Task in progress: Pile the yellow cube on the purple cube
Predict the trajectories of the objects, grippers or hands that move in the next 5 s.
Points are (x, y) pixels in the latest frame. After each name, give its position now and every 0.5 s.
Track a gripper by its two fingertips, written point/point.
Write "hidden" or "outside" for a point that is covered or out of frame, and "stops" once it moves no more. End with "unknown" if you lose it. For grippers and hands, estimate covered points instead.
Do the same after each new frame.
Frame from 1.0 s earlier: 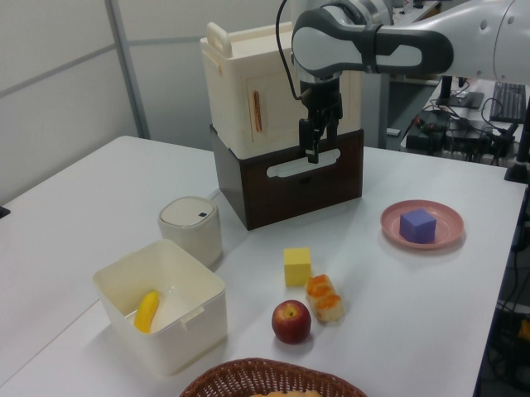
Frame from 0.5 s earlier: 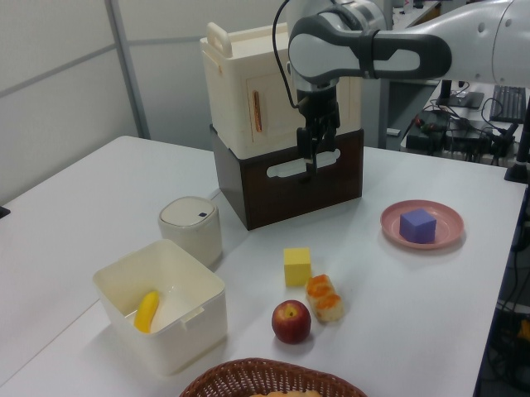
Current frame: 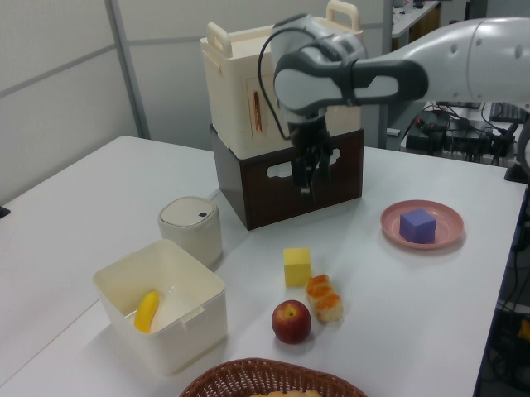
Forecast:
yellow cube: (297, 267) (297, 267) (297, 267) (297, 267) (297, 265) (314, 243) (362, 201) (373, 185) (387, 177) (407, 189) (423, 199)
gripper: (326, 180)/(311, 201) (316, 218)/(306, 239) (308, 237)/(301, 262) (302, 245)/(296, 270) (291, 252)/(286, 267) (303, 231)/(298, 243) (356, 186)/(353, 197) (366, 172)/(363, 182) (381, 160)/(378, 170) (406, 177)/(405, 187) (418, 185)/(417, 195)

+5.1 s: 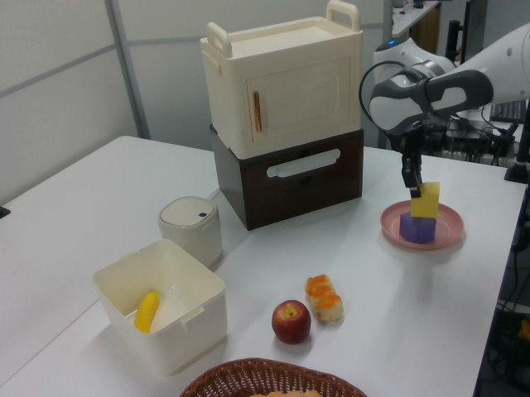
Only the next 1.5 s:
gripper: (418, 186)/(417, 196) (415, 188)/(413, 201) (401, 154)/(398, 175) (351, 146)/(344, 170)

